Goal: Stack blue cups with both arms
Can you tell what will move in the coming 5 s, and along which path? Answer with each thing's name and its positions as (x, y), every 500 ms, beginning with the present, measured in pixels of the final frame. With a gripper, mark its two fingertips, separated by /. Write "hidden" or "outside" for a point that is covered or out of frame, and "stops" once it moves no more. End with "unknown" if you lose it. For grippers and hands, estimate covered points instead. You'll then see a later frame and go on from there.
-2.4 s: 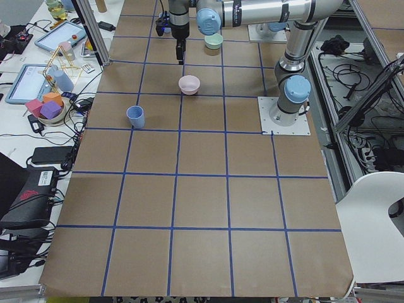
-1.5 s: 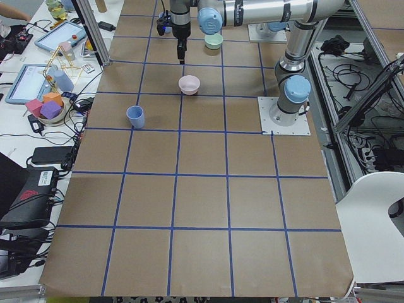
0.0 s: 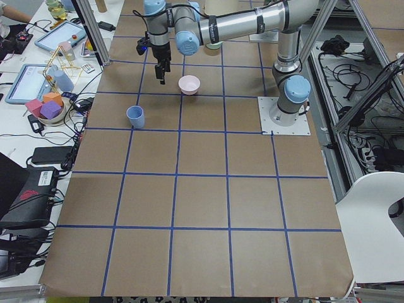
blue cup: (136, 117) (136, 117) (136, 117) (136, 117) (136, 115) (137, 107) (143, 83) (148, 60) (149, 58) (150, 56) (151, 54)
right gripper: (162, 85)/(164, 79) (151, 95)/(154, 90) (140, 106)/(144, 101) (136, 111)/(139, 106) (137, 108)/(139, 105) (139, 100)/(140, 98) (144, 76)/(145, 74) (148, 54)/(149, 52) (150, 53)/(151, 50) (151, 52)/(152, 49) (153, 50)/(154, 47)

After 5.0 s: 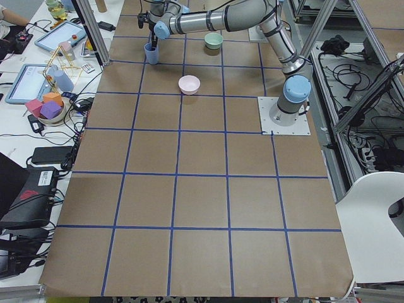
blue cup: hidden hidden hidden (158, 18) (153, 25) (148, 33) (149, 35) (149, 37) (150, 41) (150, 46) (150, 46)
left gripper: outside outside outside (160, 13)/(160, 11) (154, 20)/(154, 18) (149, 27)/(149, 25) (149, 30)/(149, 28) (149, 32)/(149, 30) (149, 34)/(150, 31) (149, 35)/(150, 31) outside
right gripper: (153, 51)/(154, 47) (158, 42)/(158, 38) (164, 35)/(164, 31) (189, 53)/(188, 49) (189, 53)/(188, 49) (188, 52)/(188, 49) (191, 50)/(191, 46) (194, 47)/(194, 44) stops

